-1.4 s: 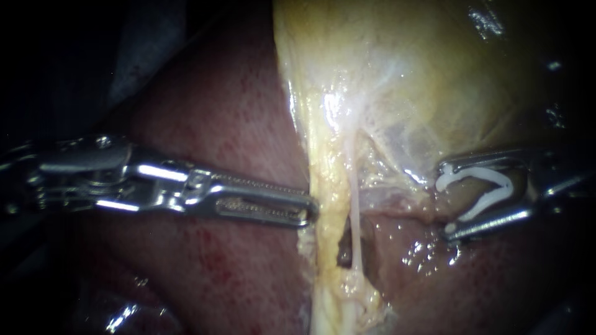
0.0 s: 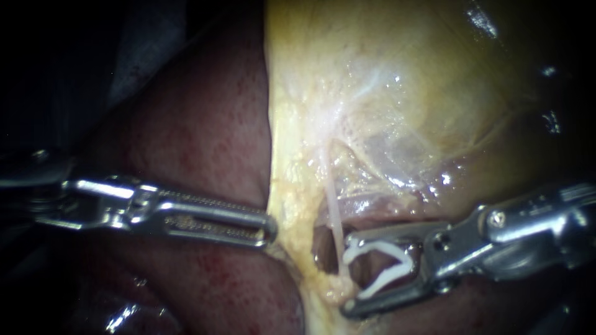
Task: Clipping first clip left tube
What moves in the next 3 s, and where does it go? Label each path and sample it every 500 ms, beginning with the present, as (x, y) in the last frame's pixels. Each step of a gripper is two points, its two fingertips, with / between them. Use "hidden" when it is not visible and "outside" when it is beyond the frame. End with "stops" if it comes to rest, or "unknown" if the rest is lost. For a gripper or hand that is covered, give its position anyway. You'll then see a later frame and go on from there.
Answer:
white surgical clip: (379, 266) (360, 265) (341, 264) (323, 281) (308, 296) (305, 288) (302, 282)
right gripper: (347, 241)/(345, 311) (333, 239)/(325, 307) (318, 237)/(306, 303) (299, 257)/(291, 317) (283, 278)/(280, 328) (278, 280)/(276, 309) (275, 282)/(273, 294)

